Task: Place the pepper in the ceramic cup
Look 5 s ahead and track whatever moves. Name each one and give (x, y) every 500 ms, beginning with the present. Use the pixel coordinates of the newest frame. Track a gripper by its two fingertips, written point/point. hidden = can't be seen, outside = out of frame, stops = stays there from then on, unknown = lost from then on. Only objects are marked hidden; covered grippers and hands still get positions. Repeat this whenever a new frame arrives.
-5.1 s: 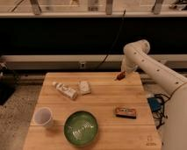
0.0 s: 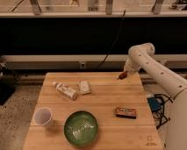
dark red pepper: (123, 75) (124, 75) (124, 75) (125, 75) (125, 75) (126, 75) (126, 75) (127, 75) (127, 76) stops
robot's right gripper: (126, 76)/(125, 75) (126, 76)/(126, 75) (127, 76)/(126, 75) (127, 77)/(126, 75) (128, 77)/(126, 75) (129, 78)/(127, 74) (129, 78)/(127, 75) (130, 78)/(128, 75) (131, 79)/(128, 74) (132, 79)/(129, 74) (133, 79)/(129, 73)

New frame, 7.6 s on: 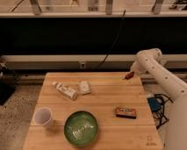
dark red pepper: (129, 76) (125, 78) (120, 81) (113, 84) (101, 94) (88, 102) (74, 107) (62, 111) (54, 112) (48, 113) (44, 114)
robot's right gripper: (134, 80)/(130, 72) (133, 79)/(131, 75) (127, 80)/(126, 79) (117, 83)/(116, 82) (106, 92)/(105, 92) (91, 100)/(90, 100) (76, 105)/(75, 104) (65, 108)/(63, 108) (56, 109)/(55, 109) (51, 111)/(49, 111) (46, 113)/(45, 112)

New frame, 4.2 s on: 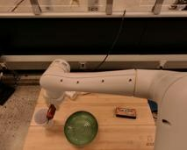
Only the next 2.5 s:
dark red pepper: (51, 112) (47, 114) (43, 114) (39, 114) (39, 113) (41, 111)
robot's right gripper: (55, 109)/(53, 109) (49, 112)/(47, 112) (44, 113)/(43, 112) (41, 112)/(40, 112) (40, 111)/(38, 111) (48, 110)/(33, 108)

